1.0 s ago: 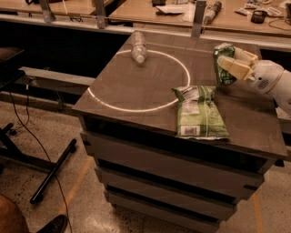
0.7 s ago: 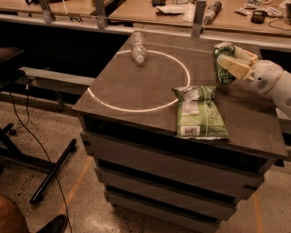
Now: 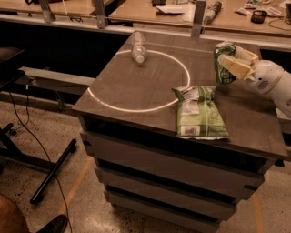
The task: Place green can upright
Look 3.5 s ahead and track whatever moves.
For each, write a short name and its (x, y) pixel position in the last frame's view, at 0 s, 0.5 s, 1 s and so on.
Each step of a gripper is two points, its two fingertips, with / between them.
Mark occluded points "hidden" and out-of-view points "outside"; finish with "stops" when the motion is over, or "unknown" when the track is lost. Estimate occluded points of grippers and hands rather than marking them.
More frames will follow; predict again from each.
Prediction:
green soda can: (225, 63) (225, 64) (225, 66) (225, 69) (225, 72) (228, 74) (235, 76) (233, 76)
robot gripper: (219, 58)/(232, 47) (219, 60)/(231, 49) (219, 62)/(231, 50) (218, 67)/(231, 53) (218, 71)/(231, 56) (221, 84)/(242, 56) (227, 86)/(250, 55) (245, 80)/(270, 44)

